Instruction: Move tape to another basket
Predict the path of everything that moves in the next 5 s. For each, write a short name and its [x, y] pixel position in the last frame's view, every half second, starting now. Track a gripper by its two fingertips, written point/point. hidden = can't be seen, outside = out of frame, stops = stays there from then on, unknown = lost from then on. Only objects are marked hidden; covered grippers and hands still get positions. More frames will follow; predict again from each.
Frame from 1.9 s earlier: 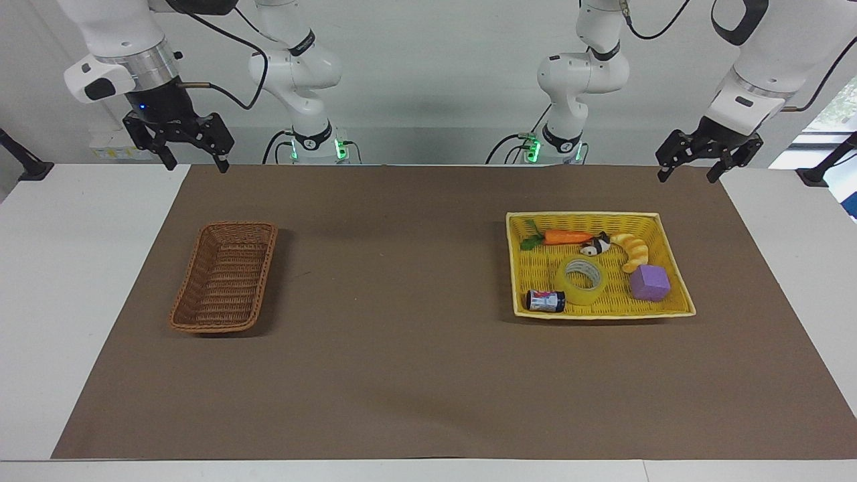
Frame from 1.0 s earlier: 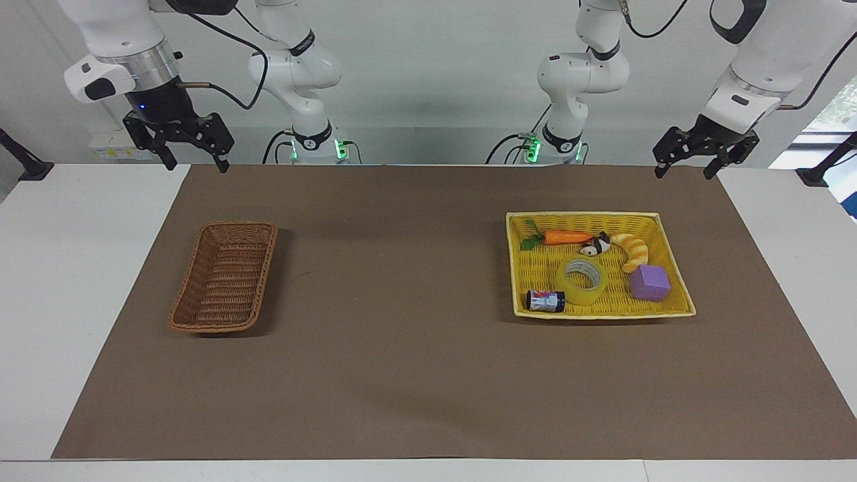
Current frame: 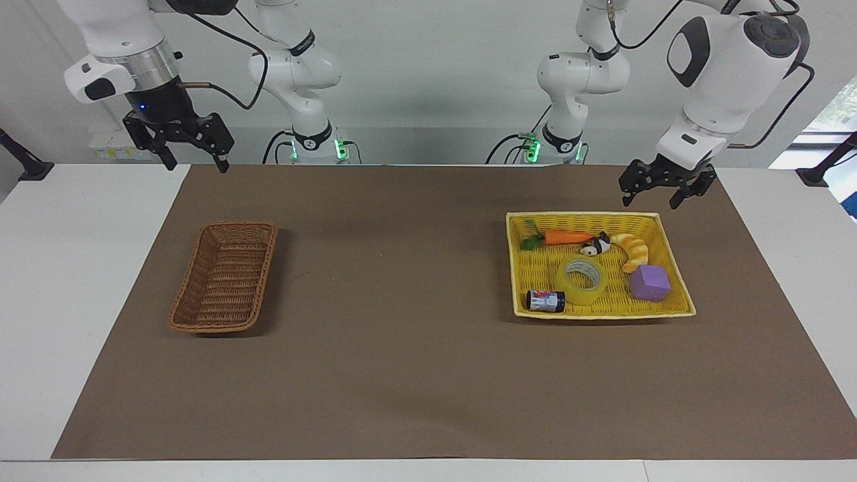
yellow tape roll: [581, 280] [581, 280] [581, 280] [580, 276] [598, 259] [611, 236] [589, 212] [506, 207] [480, 207] [424, 192] [406, 187]
robot's left gripper: [628, 203]/[671, 205] [606, 229]/[646, 232] [586, 269]/[621, 271] [595, 275]/[603, 275] [614, 261]/[622, 260] [634, 231]/[644, 230] [597, 210]/[607, 209] [523, 208]/[531, 209] [460, 206]/[468, 209] [423, 194]/[430, 198] [409, 188]/[416, 192]
robot's right gripper: [174, 166]/[223, 169] [174, 166]/[223, 169] [174, 166]/[223, 169] [174, 166]/[223, 169] [174, 166]/[223, 169] [174, 166]/[223, 169] [175, 166]/[224, 168] [222, 166]/[270, 162] [310, 172]/[353, 160] [357, 188]/[393, 173] [362, 188]/[397, 172]

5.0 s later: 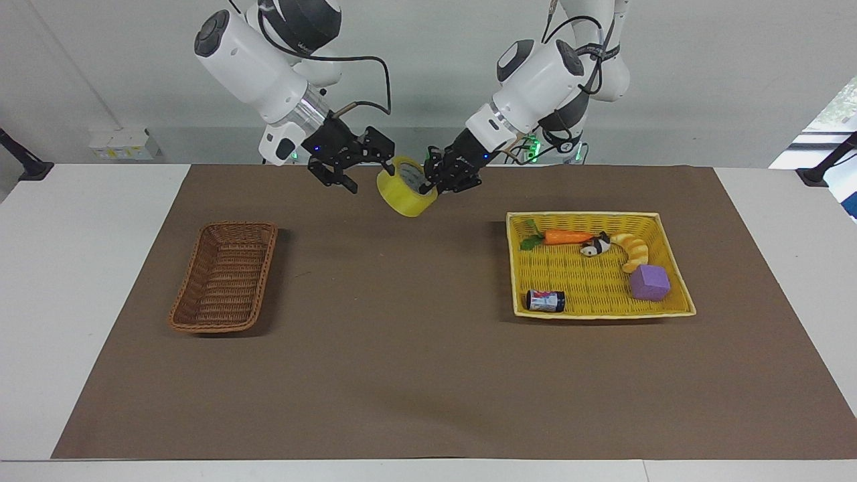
yellow tape roll: [406, 187] [391, 182] [385, 182] [383, 184] [348, 188] [290, 199] [241, 240] [217, 260] [212, 267] [218, 271] [230, 267]
robot's left gripper: [408, 188]/[415, 192] [401, 184]/[408, 189] [398, 187]/[405, 191] [397, 178]/[423, 195] [453, 203]/[484, 214] [545, 220]/[581, 223] [629, 222]/[671, 221] [653, 199]/[698, 198] [665, 190]/[711, 189] stops
robot's right gripper: [362, 188]/[397, 172] [364, 188]/[398, 172] [378, 187]/[392, 180] [379, 187]/[379, 187] [355, 187]/[355, 187] [292, 196]/[292, 196] [243, 236]/[243, 236] [208, 260]/[208, 260] [208, 265]/[208, 265] [203, 267]/[225, 264] [222, 257]/[263, 252]

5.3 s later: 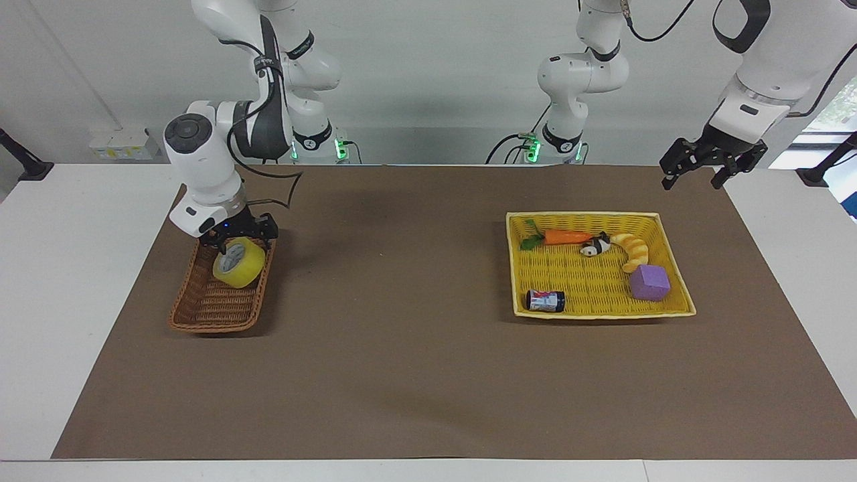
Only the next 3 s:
robot's right gripper: [225, 249]/[266, 245] [196, 229]/[242, 230] [221, 189]/[265, 198] [214, 162]/[258, 172] [176, 134]/[223, 142] stops

